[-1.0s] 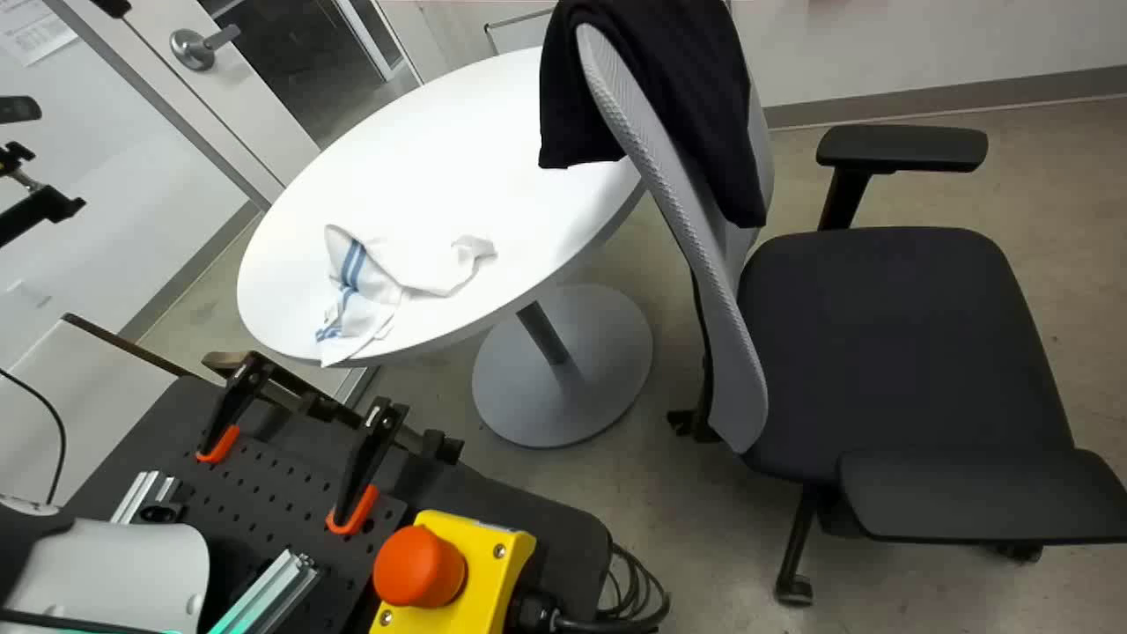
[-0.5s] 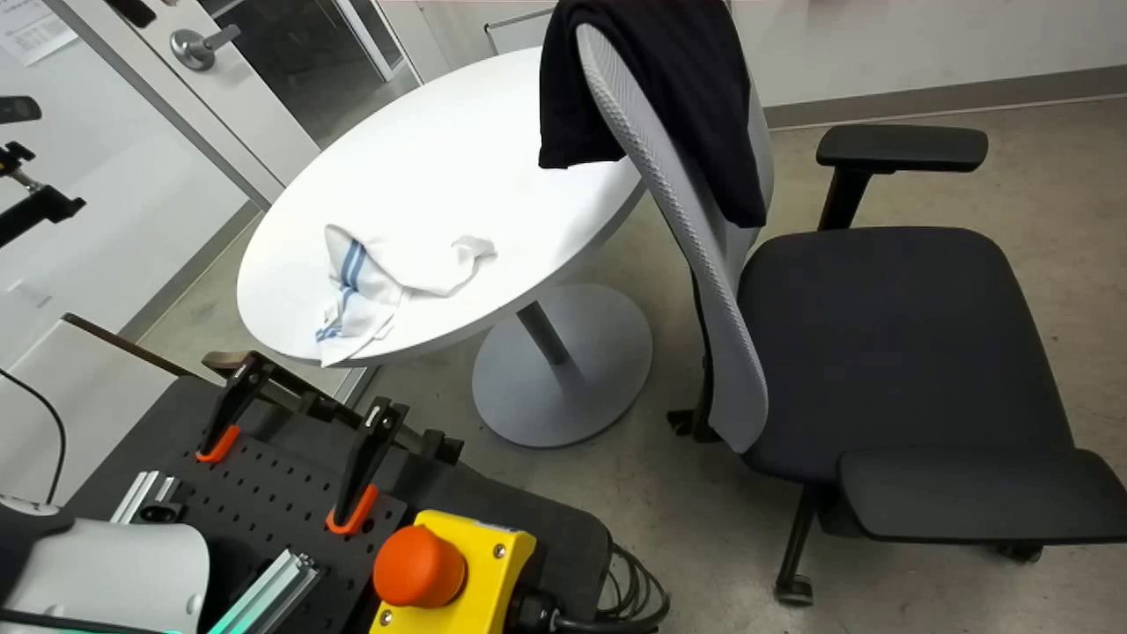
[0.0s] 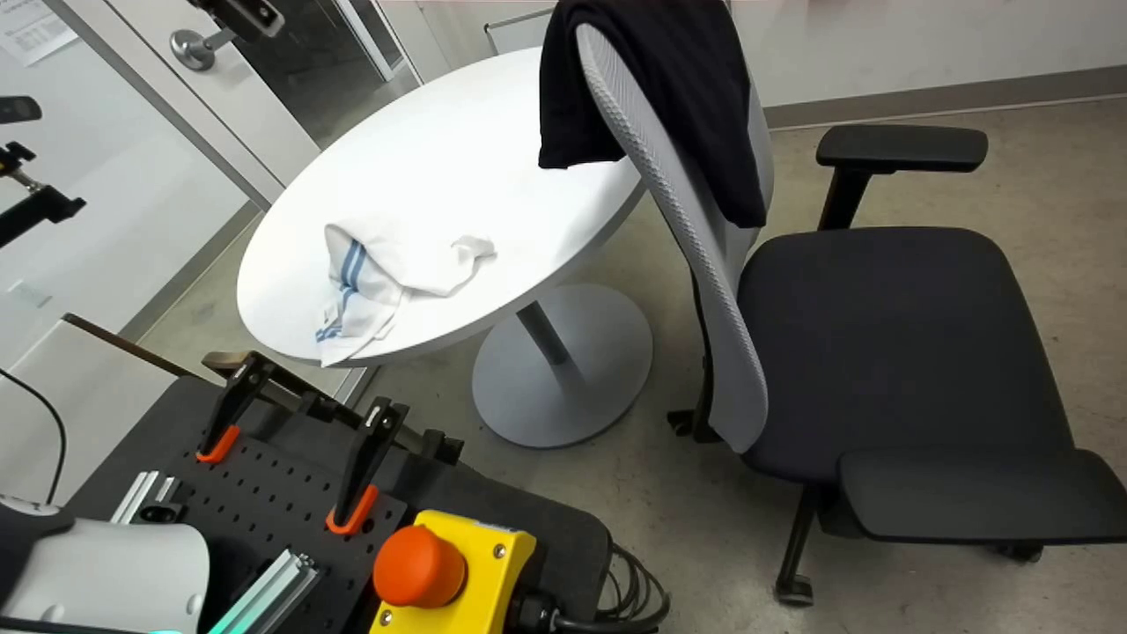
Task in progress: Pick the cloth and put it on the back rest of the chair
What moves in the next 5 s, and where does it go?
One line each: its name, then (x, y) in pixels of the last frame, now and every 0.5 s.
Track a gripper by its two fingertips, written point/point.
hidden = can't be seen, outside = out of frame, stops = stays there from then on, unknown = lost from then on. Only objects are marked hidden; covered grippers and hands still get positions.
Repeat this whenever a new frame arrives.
gripper: (278, 27)/(259, 37) (362, 110)/(354, 103) (415, 167)/(408, 152) (436, 174)/(425, 161) (438, 172)/(428, 153) (451, 203)/(442, 179) (479, 242)/(469, 216) (488, 242)/(476, 217) (482, 246)/(471, 223) (485, 240)/(481, 230) (482, 220)/(481, 219)

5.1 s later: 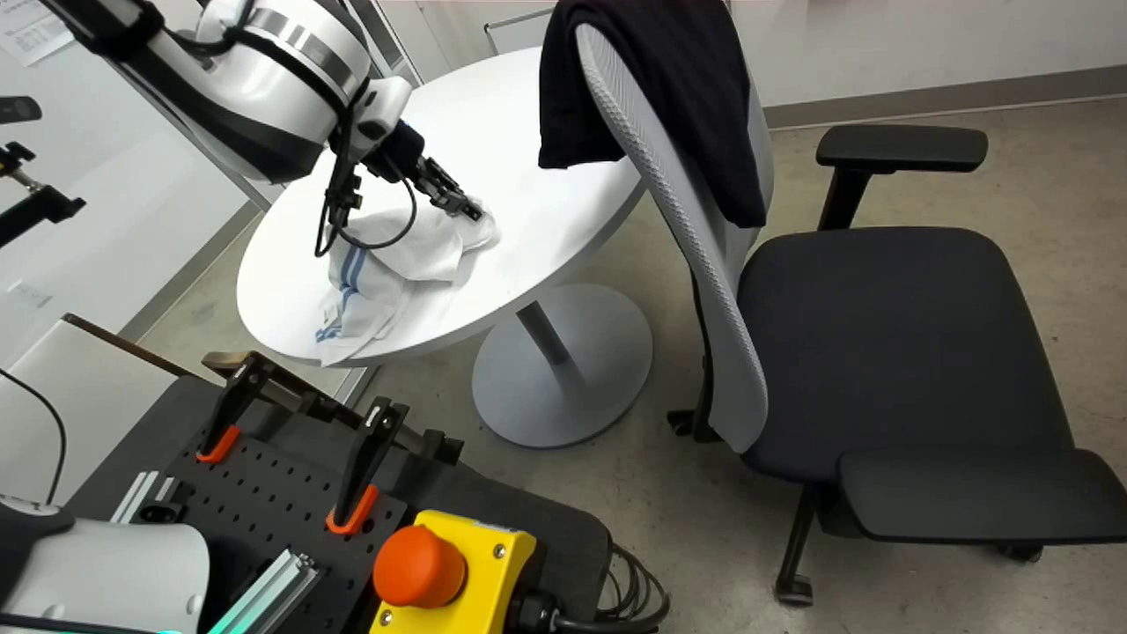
white cloth with blue stripes: (396, 264) (400, 251) (424, 210) (446, 146) (467, 83) (482, 70) (535, 47) (555, 43) (570, 30) (605, 43) (641, 90)
gripper: (480, 217)/(480, 216) (457, 174)/(457, 173) (418, 76)/(417, 75) outside outside outside outside outside outside outside outside

